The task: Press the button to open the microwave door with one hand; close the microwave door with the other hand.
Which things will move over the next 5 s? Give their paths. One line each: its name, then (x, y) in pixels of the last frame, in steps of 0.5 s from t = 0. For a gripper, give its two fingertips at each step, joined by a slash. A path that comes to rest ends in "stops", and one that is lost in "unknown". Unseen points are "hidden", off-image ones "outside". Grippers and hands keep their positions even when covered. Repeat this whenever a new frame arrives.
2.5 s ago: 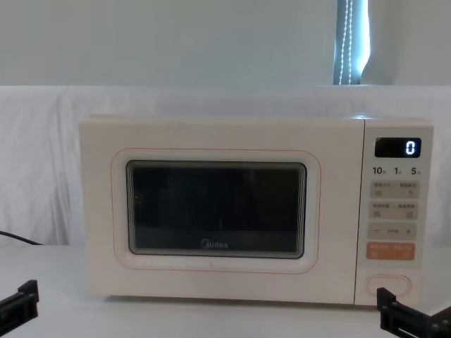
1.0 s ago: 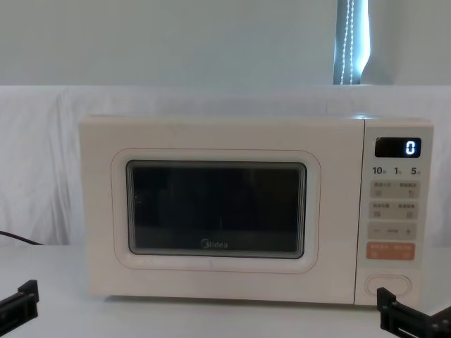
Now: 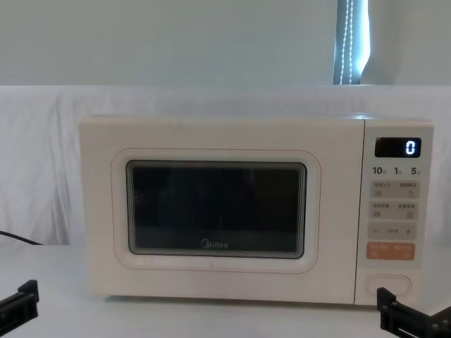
right gripper: (382, 297)/(450, 283) (388, 295)/(449, 283) (406, 292)/(436, 286) (420, 289)/(428, 287) (418, 282)/(425, 281) (408, 279)/(415, 278) (399, 280)/(406, 280) (390, 284)/(397, 284) (383, 286)/(390, 285) (380, 286)/(387, 285) (385, 287)/(391, 286)

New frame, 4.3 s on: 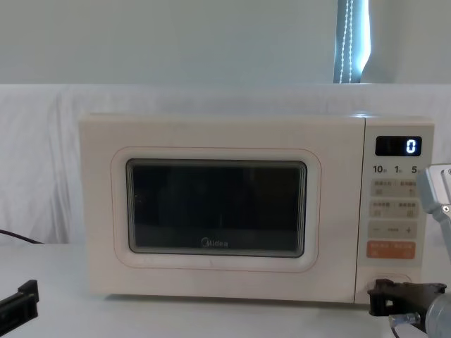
white microwave door: (221, 210) (221, 210) (221, 210) (221, 210) (221, 210) (222, 211) (210, 222) (169, 239) (127, 239) (120, 239) (120, 239)
right gripper: (378, 286)/(385, 285) (383, 287)/(390, 286) (387, 286)/(393, 285) (384, 285)/(391, 285) (383, 285)/(389, 284) (382, 283)/(389, 282) (381, 281)/(387, 280) (381, 281)/(387, 280) (380, 280)/(387, 279) (386, 280)/(393, 279) (428, 280)/(431, 279)

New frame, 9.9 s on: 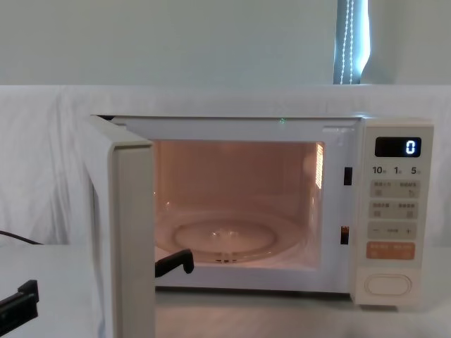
white microwave door: (120, 239) (120, 239) (120, 239) (120, 239) (120, 239) (120, 239) (120, 239) (130, 239) (140, 239) (170, 237) (206, 233)
left gripper: (33, 290)/(0, 290) (25, 290)/(0, 290) (16, 290)/(0, 290) outside outside outside outside outside (106, 157)/(101, 156) (140, 155)/(135, 154) (181, 151)/(177, 151)

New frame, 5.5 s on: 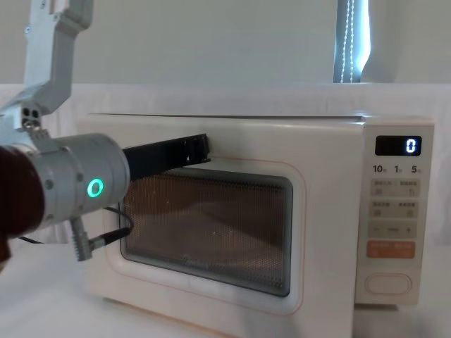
white microwave door: (219, 225) (221, 220) (224, 216) (224, 213) (224, 211) stops
left gripper: (207, 146)/(203, 146) (220, 144)/(216, 143) (233, 141)/(229, 140) (238, 140)/(234, 139) (241, 139)/(237, 138) (240, 139)/(236, 138) (238, 139)/(235, 139) (239, 138)/(235, 138) (229, 121)/(226, 120) (180, 123)/(175, 122) (127, 140)/(116, 140)

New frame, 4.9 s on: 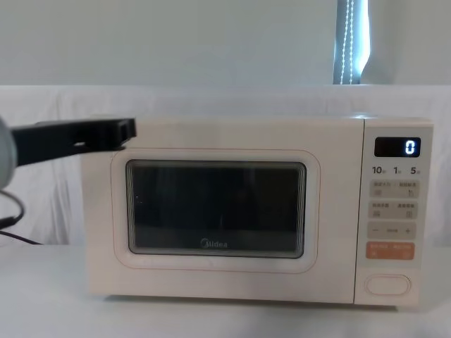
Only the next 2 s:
left gripper: (133, 129)/(128, 128) (107, 183)/(70, 182) (88, 228)/(26, 226) (77, 260)/(6, 260) (73, 274)/(2, 273)

